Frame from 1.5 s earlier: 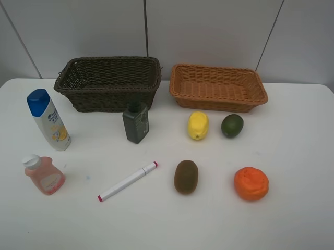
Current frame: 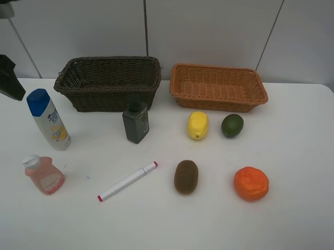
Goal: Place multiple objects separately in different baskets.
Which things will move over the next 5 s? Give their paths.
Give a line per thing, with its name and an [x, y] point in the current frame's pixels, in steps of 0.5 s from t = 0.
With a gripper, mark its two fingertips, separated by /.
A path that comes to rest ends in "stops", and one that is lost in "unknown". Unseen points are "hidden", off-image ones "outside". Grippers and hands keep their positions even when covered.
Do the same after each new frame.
white shampoo bottle with blue cap: [50, 120] [50, 120] [50, 120] [50, 118] [78, 51] [83, 51] [82, 67] [81, 83] stops
left gripper: [0, 102]/[21, 101] [15, 106]/[43, 110] [29, 110]/[64, 119] [32, 107]/[57, 116] [62, 43]/[82, 47] [72, 24]/[96, 26] [78, 17]/[106, 17] [84, 11]/[116, 9] [101, 51]/[130, 52] [118, 91]/[144, 94] [125, 105]/[148, 108]

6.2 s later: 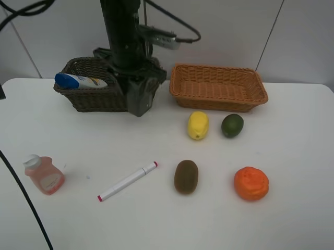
dark green square bottle: [139, 95] [135, 88] [131, 82] [128, 81] [128, 91] stops
pink bottle with white cap: [45, 174] [45, 174] [45, 174] [45, 174] [45, 174] [45, 174] [45, 174] [45, 174] [44, 175] [52, 153] [97, 79]
left gripper: [127, 102]/[146, 102] [120, 91]/[141, 91] [113, 79]/[137, 81] [97, 70]/[125, 72] [41, 93]/[79, 97] [3, 144]/[39, 154] [18, 165]/[36, 177] [36, 171]/[50, 183] [39, 177]/[51, 189] [43, 153]/[54, 162] [84, 78]/[102, 83]

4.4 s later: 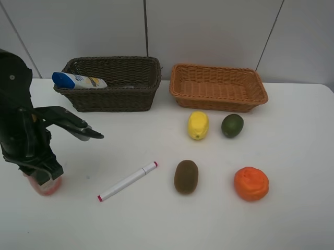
pink bottle with white cap: [42, 176] [89, 85] [117, 63] [111, 72] [119, 75] hidden hidden [120, 76] stops
white marker with red ends: [128, 182] [128, 182] [128, 182] [128, 182] [128, 182] [128, 182] [128, 182] [128, 182] [124, 177] [155, 77] [152, 71]
left gripper: [35, 176]/[43, 185] [75, 84]/[94, 90] [106, 64]/[123, 65] [96, 62]/[124, 61] [105, 67]/[134, 70] [110, 113]/[131, 124] [122, 159]/[130, 173] [127, 177]/[134, 193] [129, 180]/[143, 187] [158, 79]/[171, 79] [132, 53]/[152, 53]

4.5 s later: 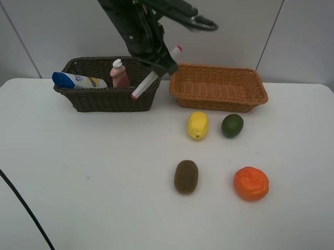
white marker with red ends: [157, 72] [152, 71] [148, 70] stops
left gripper: [159, 75]/[172, 74] [131, 52]/[151, 52] [102, 28]/[130, 30] [86, 15]/[118, 18] outside outside outside outside outside outside outside
right gripper: outside outside outside outside outside outside outside outside [327, 135]/[333, 138] [294, 130]/[309, 134] [246, 124]/[273, 128]

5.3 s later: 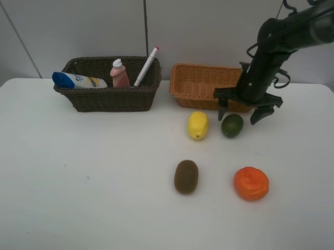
dark green lime: [232, 126] [233, 126] [238, 109] [246, 86] [222, 78] [214, 85] [201, 78] stops
yellow lemon: [198, 126] [198, 126] [198, 126] [198, 126] [198, 126] [198, 126] [198, 126] [200, 123] [219, 101] [237, 79] [239, 80]
right gripper: [220, 120]/[252, 124] [219, 129]/[248, 132] [224, 115]/[248, 118] [232, 91]/[254, 93] [230, 85]/[260, 87] [208, 86]/[241, 89] [183, 122]/[216, 121] [184, 132]/[215, 130] [204, 109]/[231, 109] [224, 87]/[247, 87] [238, 103]/[266, 104]

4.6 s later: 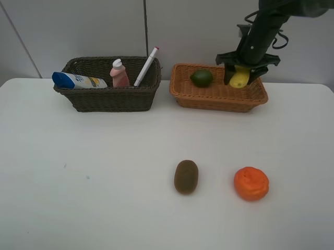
yellow lemon: [240, 76] [239, 81] [238, 86] [237, 90] [237, 90] [237, 90] [237, 90] [237, 90] [237, 90] [240, 90] [241, 90]
orange tangerine: [251, 183] [251, 183] [251, 183] [251, 183] [251, 183] [250, 184] [249, 175] [249, 113] [234, 70] [219, 81] [216, 85]
right gripper: [226, 84]/[248, 85] [239, 106]/[268, 106] [252, 127]/[288, 128] [258, 150]/[299, 150] [237, 177]/[273, 171] [231, 191]/[266, 183] [233, 187]/[265, 179] [232, 123]/[264, 118] [219, 78]/[246, 75] [210, 76]/[238, 76] [202, 85]/[234, 86]

